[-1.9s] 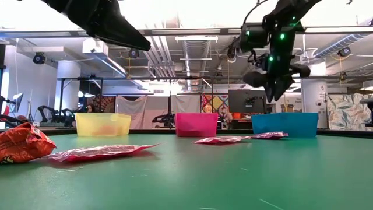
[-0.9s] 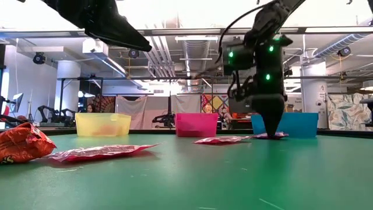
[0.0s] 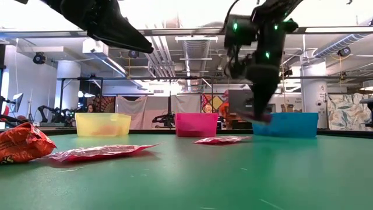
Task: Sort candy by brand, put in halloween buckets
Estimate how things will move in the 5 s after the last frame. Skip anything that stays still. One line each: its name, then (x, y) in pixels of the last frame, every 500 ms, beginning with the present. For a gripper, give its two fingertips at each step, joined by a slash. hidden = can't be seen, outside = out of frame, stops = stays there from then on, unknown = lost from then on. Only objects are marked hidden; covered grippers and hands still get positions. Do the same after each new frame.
small purple candy packet: (254, 117) (186, 67) (188, 99) hidden hidden hidden hidden hidden hidden hidden hidden
red candy packet: (222, 140) (222, 140) (222, 140) (222, 140) (222, 140) (222, 140) (222, 140) (220, 138) (186, 121) (157, 88) (145, 67)
robot's left gripper: (151, 50)/(150, 46) (152, 48)/(151, 43) (150, 51)/(149, 46) (150, 52)/(148, 47) (130, 57)/(129, 55) (130, 36)/(129, 36) (127, 34)/(126, 34) (128, 40)/(127, 40) (128, 43)/(127, 43) (129, 57)/(119, 50) (133, 56)/(129, 53)
robot's right gripper: (258, 117)/(258, 117) (187, 66)/(188, 66) (187, 96)/(189, 97) (185, 90)/(190, 92) (207, 94)/(205, 97) (216, 124)/(209, 123) (227, 137)/(219, 135) (224, 151)/(218, 147) (209, 138)/(209, 138) (149, 68)/(149, 68) (138, 51)/(138, 52)

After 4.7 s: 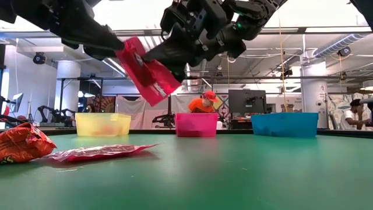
red candy packet: (147, 71) (143, 64) (135, 70) (118, 82) (100, 103) (99, 105) (104, 109) hidden hidden hidden hidden
robot's left gripper: (131, 55)/(123, 47) (132, 57)/(131, 57) (130, 70)/(130, 70) (108, 78)/(109, 78) (98, 101)/(99, 102) (96, 100)/(97, 100) (101, 103)/(102, 104) (99, 104)/(105, 106) (114, 90)/(120, 91) (131, 53)/(132, 48) (132, 32)/(130, 24)
robot's right gripper: (145, 61)/(144, 61) (139, 54)/(139, 55) (161, 59)/(161, 68) (171, 70)/(173, 76) (174, 75)/(176, 80) (176, 78)/(178, 83) (179, 83)/(181, 87) (184, 89)/(187, 93) (217, 102)/(220, 108) (340, 113)/(326, 118) outside

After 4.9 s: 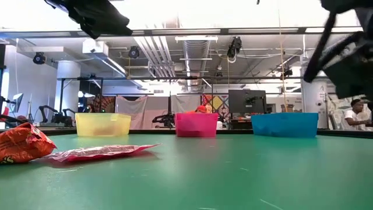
red candy packet: hidden hidden (247, 94) (166, 61) (157, 55) (137, 66) (109, 92) (97, 107) hidden hidden hidden
robot's left gripper: (130, 32)/(128, 23) (137, 42)/(136, 35) (156, 38)/(154, 32) (158, 43)/(158, 36) (157, 43)/(157, 42) (151, 48)/(151, 48) (106, 88)/(106, 88) (102, 98)/(102, 98) (100, 97)/(104, 99) (121, 89)/(125, 89) (78, 58)/(67, 47)
robot's right gripper: outside outside (228, 91)/(228, 91) (166, 68)/(166, 68) (159, 56)/(160, 56) (167, 46)/(172, 49) (176, 51)/(184, 54) (177, 53)/(185, 56) (179, 57)/(187, 59) (174, 65)/(177, 71) (185, 78)/(185, 84)

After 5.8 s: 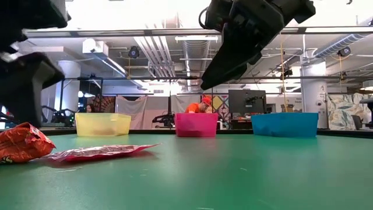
orange candy packet: (24, 144) (25, 144) (37, 114) hidden hidden hidden hidden hidden (163, 13) (224, 69) (247, 94)
robot's left gripper: (33, 123)/outside (28, 162)/outside (26, 131)/(15, 133) (105, 10)/(104, 9) outside outside outside outside outside (136, 13)/(142, 3) (129, 41)/(129, 25)
robot's right gripper: (204, 80)/(203, 87) (208, 76)/(205, 85) (204, 70)/(202, 80) (176, 5)/(173, 22) outside outside outside outside outside (202, 65)/(204, 64) (259, 104)/(261, 102)

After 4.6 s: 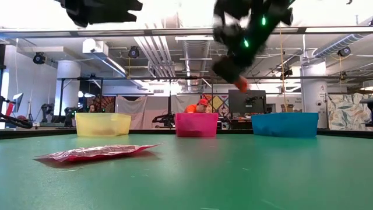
orange candy packet: (240, 83) (249, 97) (258, 110) hidden hidden hidden hidden hidden hidden hidden hidden
red candy packet: (98, 153) (98, 153) (98, 153) (98, 153) (105, 152) (115, 147) (116, 79) (104, 92) hidden hidden hidden
robot's left gripper: (136, 17)/(141, 7) (126, 46)/(125, 29) (105, 86)/(100, 70) (104, 118)/(101, 110) (117, 145)/(115, 147) (120, 149)/(120, 149) (121, 78)/(121, 78) (105, 87)/(105, 87) (104, 95)/(107, 96) (126, 57)/(126, 53) (97, 28)/(96, 24)
robot's right gripper: (223, 76)/(225, 75) (260, 106)/(262, 105) (259, 108)/(263, 107) (255, 106)/(265, 101) (246, 96)/(258, 93) (243, 96)/(255, 92) (242, 95)/(253, 92) (236, 93)/(247, 90) (235, 93)/(247, 90) (222, 90)/(231, 90) (250, 48)/(253, 55)

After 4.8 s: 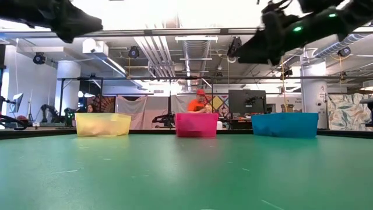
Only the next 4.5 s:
robot's left gripper: (105, 29)/(104, 24) (91, 26)/(88, 22) (92, 31)/(88, 26) (98, 52)/(96, 49) stops
robot's right gripper: (231, 55)/(235, 61) (275, 40)/(272, 51) (306, 12)/(296, 22) outside/(303, 6) stops

